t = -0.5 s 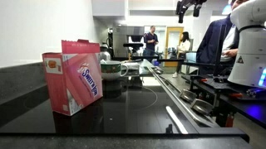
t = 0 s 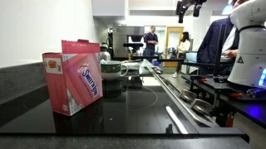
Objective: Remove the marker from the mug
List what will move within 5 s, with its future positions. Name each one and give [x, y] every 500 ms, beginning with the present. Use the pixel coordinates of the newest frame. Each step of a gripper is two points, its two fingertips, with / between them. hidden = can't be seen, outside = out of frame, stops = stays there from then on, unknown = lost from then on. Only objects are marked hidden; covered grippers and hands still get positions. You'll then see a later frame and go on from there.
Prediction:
green and white marker: [111, 68] [111, 68] [111, 68] [111, 68] [111, 68] [111, 68] [111, 68] [112, 64] [116, 50] [129, 50] [134, 64]
gripper: [180, 23]/[195, 17] [172, 21]/[182, 15] [152, 29]/[155, 25] [128, 43]/[126, 42] [114, 57]/[111, 57] [111, 67]/[107, 68] [110, 69]/[107, 70] [109, 66]/[107, 66] [119, 49]/[118, 49] [130, 47]/[131, 47] [135, 71]/[137, 72]

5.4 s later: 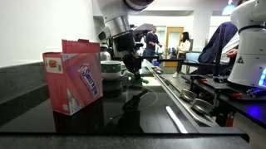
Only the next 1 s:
green and white marker: [136, 77] [136, 81] [135, 86]
gripper: [136, 79]/[138, 80] [134, 84]/[139, 87] [121, 67]/[129, 69]

